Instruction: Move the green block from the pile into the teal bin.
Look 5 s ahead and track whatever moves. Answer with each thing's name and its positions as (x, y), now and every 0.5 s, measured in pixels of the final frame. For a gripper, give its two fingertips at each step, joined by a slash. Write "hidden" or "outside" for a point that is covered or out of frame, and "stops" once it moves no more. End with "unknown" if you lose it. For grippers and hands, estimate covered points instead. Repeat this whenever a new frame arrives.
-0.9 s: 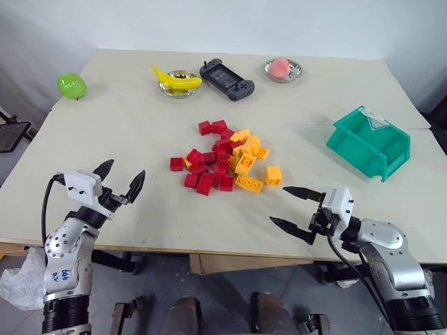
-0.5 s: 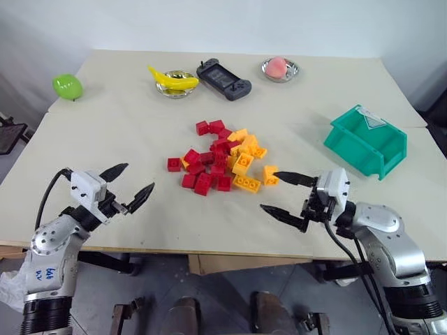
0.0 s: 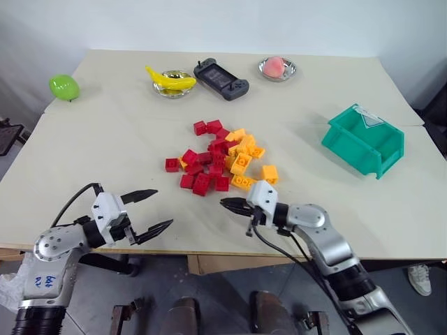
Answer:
green block: hidden (240, 165) hidden hidden hidden (239, 165) (238, 164) (238, 163) (286, 142) (388, 118) (388, 130)
yellow cube block: (270, 174) (270, 175) (251, 182) hidden hidden (288, 172) (288, 173) (287, 173) (290, 172) stops
long yellow block: (245, 183) (246, 183) (235, 188) (237, 190) (239, 189) stops
rectangular yellow block: (247, 144) (258, 130) (245, 128) (251, 128) (253, 128) (255, 128) (255, 128) (254, 128) (257, 128) stops
small red block: (190, 157) (190, 157) (178, 159) (149, 186) (153, 186) (156, 185) stops
small red block: (222, 184) (223, 180) (214, 181) (223, 193) (225, 193) (227, 193) (227, 193) (225, 193) (227, 193) stops
left gripper: (158, 191)/(173, 220) (157, 179)/(176, 204) (152, 175)/(173, 199) (146, 177)/(168, 200) (153, 178)/(173, 202) (160, 179)/(178, 205) (165, 181)/(182, 208) (167, 182)/(184, 209) (193, 171)/(211, 200) (238, 151)/(255, 179) (240, 149)/(257, 177)
right gripper: (221, 200)/(220, 202) (254, 141)/(256, 144) (195, 150)/(195, 154) (194, 171)/(193, 174) (229, 165)/(223, 177) (263, 159)/(253, 181) (256, 153)/(245, 176) (239, 153)/(231, 171) (281, 135)/(272, 149) (378, 112)/(369, 118) (377, 116)/(365, 120)

